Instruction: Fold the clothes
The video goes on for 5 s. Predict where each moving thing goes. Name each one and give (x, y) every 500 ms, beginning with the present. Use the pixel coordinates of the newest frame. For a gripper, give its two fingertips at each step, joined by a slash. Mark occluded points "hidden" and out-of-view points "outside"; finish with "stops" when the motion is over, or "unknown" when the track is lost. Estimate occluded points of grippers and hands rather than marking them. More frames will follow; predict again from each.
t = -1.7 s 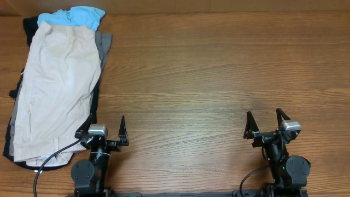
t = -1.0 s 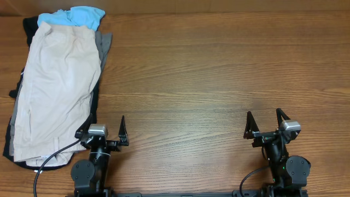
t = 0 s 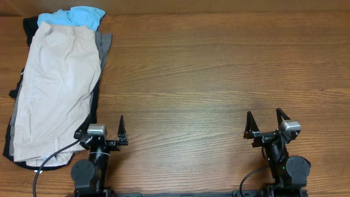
robot's left gripper: (92, 115)/(122, 116) (91, 115)/(121, 116) (89, 112)/(119, 112) (85, 76)/(116, 76) (94, 62)/(122, 62) (24, 105)/(46, 84) (30, 120)/(51, 105) (9, 110)/(35, 97) (21, 110)/(32, 104) (33, 111)/(34, 111) (31, 114)/(35, 111)
robot's right gripper: (249, 112)/(277, 109) (249, 112)/(277, 109) (254, 109)/(284, 107) (264, 99)/(297, 97) (238, 80)/(261, 80) (229, 82)/(248, 83) (229, 83)/(248, 83) (228, 85)/(247, 87) stops

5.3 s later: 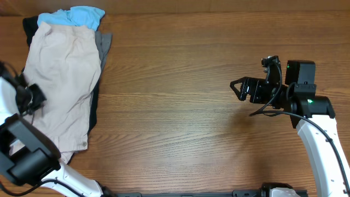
beige shorts: (57, 91) (80, 78) (122, 63) (124, 65) (127, 67) (127, 67) (127, 67) (139, 67) (170, 74) (205, 88) (205, 88)
robot's left gripper: (43, 107)/(43, 107) (113, 48)/(113, 48) (232, 50)/(233, 51) (202, 25)/(217, 30) (101, 26)/(121, 21) (96, 31)/(117, 27) (96, 32)/(117, 28) (98, 31)/(119, 28) (121, 29)/(143, 28) (137, 35)/(158, 36) (139, 38)/(159, 39)
robot's right gripper: (231, 85)/(251, 87) (246, 72)/(259, 75) (309, 63)/(321, 74) (310, 63)/(322, 74) (210, 50)/(224, 51) (177, 52)/(188, 57) (175, 54)/(178, 55) (204, 70)/(205, 70) (257, 85)/(258, 85) (288, 102)/(300, 112) (260, 43)/(282, 47)

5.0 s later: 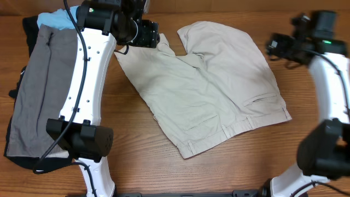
beige shorts: (205, 88) (205, 88) (220, 87) (234, 86) (237, 86) (237, 86) (237, 86) (237, 86) (228, 82) (219, 77) (209, 73)
robot's left gripper: (139, 38)/(159, 39) (139, 38)/(159, 39) (148, 46)/(167, 47) (151, 47)/(171, 49) (155, 50)/(174, 54) (156, 51)/(174, 58) (155, 55)/(171, 61) (161, 63)/(176, 69) (163, 80)/(175, 83) (171, 80)/(171, 80) (139, 39)/(140, 39)
robot's right gripper: (260, 43)/(282, 47) (227, 54)/(246, 54) (248, 57)/(270, 59) (283, 69)/(304, 81) (294, 43)/(317, 59) (264, 61)/(288, 74) (257, 69)/(280, 82) (265, 84)/(287, 99) (265, 81)/(286, 95) stops

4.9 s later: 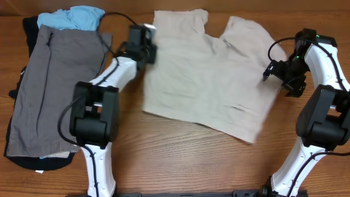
beige shorts: (212, 74) (200, 71) (196, 70) (196, 72) (212, 85) (218, 88) (218, 88) (217, 87) (210, 85) (185, 82) (180, 81)
robot's left gripper: (149, 48)/(149, 48) (121, 53)/(144, 58) (132, 52)/(157, 54) (146, 56)/(171, 61) (145, 68)/(170, 72) (142, 84)/(167, 86) (142, 92)/(164, 92) (150, 91)/(151, 91) (131, 77)/(131, 77) (114, 34)/(130, 34) (157, 54)/(171, 57)
robot's right gripper: (264, 81)/(286, 95) (263, 61)/(283, 73) (253, 55)/(269, 61) (262, 69)/(262, 69) (289, 102)/(289, 102) (286, 89)/(299, 100) (255, 58)/(273, 63) (253, 56)/(270, 61) (253, 55)/(271, 59) (253, 44)/(274, 48) (235, 58)/(254, 58)

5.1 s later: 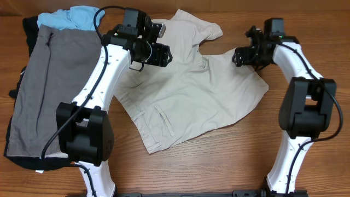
beige shorts: (180, 81) (182, 82) (205, 91) (205, 91) (205, 91) (205, 92) (206, 92) (207, 92) (215, 93) (219, 93) (219, 93)
robot's left gripper: (157, 56)/(171, 58) (158, 61)/(172, 63) (166, 68)/(180, 72) (166, 69)/(180, 72) stops
robot's right gripper: (232, 61)/(250, 60) (246, 70)/(246, 71) (279, 100)/(282, 102) (265, 43)/(281, 54) (236, 37)/(247, 49) (244, 45)/(246, 48) (243, 45)/(247, 51) (258, 59)/(258, 59) (281, 68)/(295, 76) (262, 20)/(279, 25) (244, 28)/(259, 32)

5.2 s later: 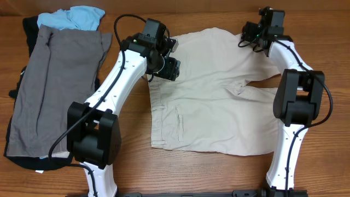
beige shorts: (219, 93) (219, 93) (220, 93) (221, 93) (221, 93) (216, 87) (203, 77) (199, 75) stops
robot's left gripper: (163, 70)/(178, 74) (163, 69)/(178, 73) (163, 68)/(179, 72) (160, 62)/(175, 66) (166, 51)/(175, 54) (167, 49)/(167, 49) (136, 39)/(148, 42) (125, 39)/(148, 39) (132, 92)/(150, 82) (141, 126)/(158, 116) (135, 130)/(148, 120)
robot's right gripper: (244, 29)/(257, 33) (250, 32)/(250, 33) (264, 26)/(265, 26) (271, 35)/(289, 47) (270, 38)/(290, 54) (274, 45)/(284, 53) (273, 44)/(286, 53) (287, 45)/(304, 59) (278, 80)/(294, 98) (283, 110)/(298, 134) (277, 109)/(293, 134)

